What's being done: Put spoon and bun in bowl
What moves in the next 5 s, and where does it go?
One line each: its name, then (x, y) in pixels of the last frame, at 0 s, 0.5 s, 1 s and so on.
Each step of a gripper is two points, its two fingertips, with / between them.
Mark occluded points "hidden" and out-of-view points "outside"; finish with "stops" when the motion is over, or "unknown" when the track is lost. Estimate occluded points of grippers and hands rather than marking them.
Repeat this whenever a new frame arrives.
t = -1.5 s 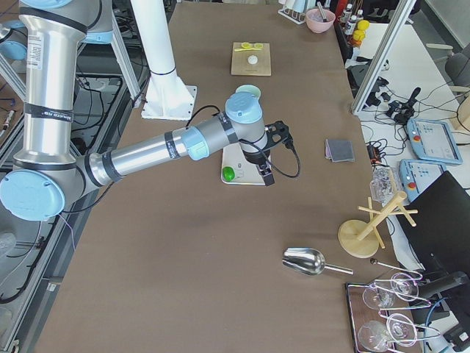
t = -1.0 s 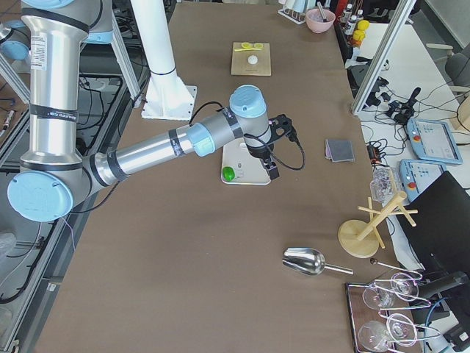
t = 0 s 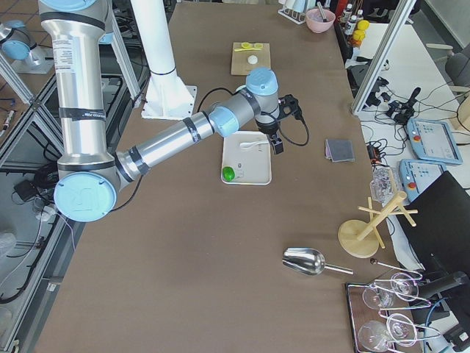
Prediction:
white spoon: (252, 144) (252, 144) (252, 144) (252, 144) (252, 144) (251, 141) (252, 121) (253, 101) (253, 94) stops
robot's left gripper: outside outside outside outside outside outside outside outside outside outside (265, 16)/(260, 19)
robot's right gripper: (267, 134)/(277, 153) (258, 127)/(266, 141) (249, 130)/(255, 142) (253, 133)/(258, 145) (255, 139)/(258, 146) (258, 139)/(259, 142) (264, 116)/(263, 117) (257, 93)/(256, 94) (255, 91)/(253, 94) (262, 80)/(258, 92) (283, 89)/(284, 103)

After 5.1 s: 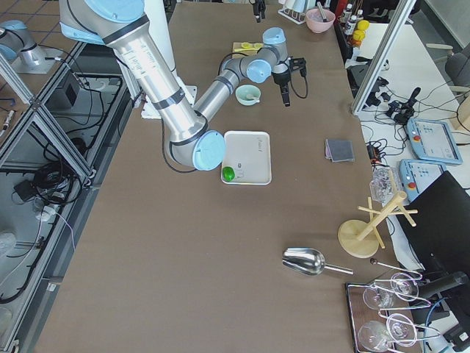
white bun: hidden hidden (253, 60) (253, 60) (253, 60) (253, 60) (253, 60) (253, 62) (254, 66) (253, 74) (249, 92)
robot's left gripper: (264, 19)/(259, 22) (260, 44)/(256, 49) (258, 58)/(254, 64) (260, 57)/(256, 62) (263, 51)/(259, 56) (261, 53)/(257, 58) (258, 56)/(253, 61) (256, 58)/(253, 61) (258, 60)/(257, 61) (255, 74)/(254, 75) (254, 84)/(252, 87)
robot's right gripper: (286, 92)/(288, 106) (293, 118)/(301, 134) (293, 136)/(302, 154) (293, 138)/(302, 156) (293, 139)/(301, 158) (292, 141)/(301, 159) (292, 142)/(301, 160) (292, 142)/(300, 160) (288, 149)/(295, 168) (281, 166)/(286, 187) (280, 170)/(285, 190)

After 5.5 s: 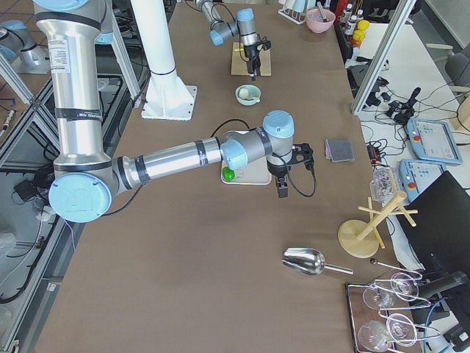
robot's left gripper: (259, 76)/(254, 81) (274, 43)/(268, 48) (283, 5)/(274, 11) outside outside stops
robot's right gripper: (277, 175)/(282, 196) (263, 199)/(266, 222) (263, 204)/(265, 227) (259, 201)/(260, 226) (240, 214)/(242, 240) (233, 225)/(235, 252) stops

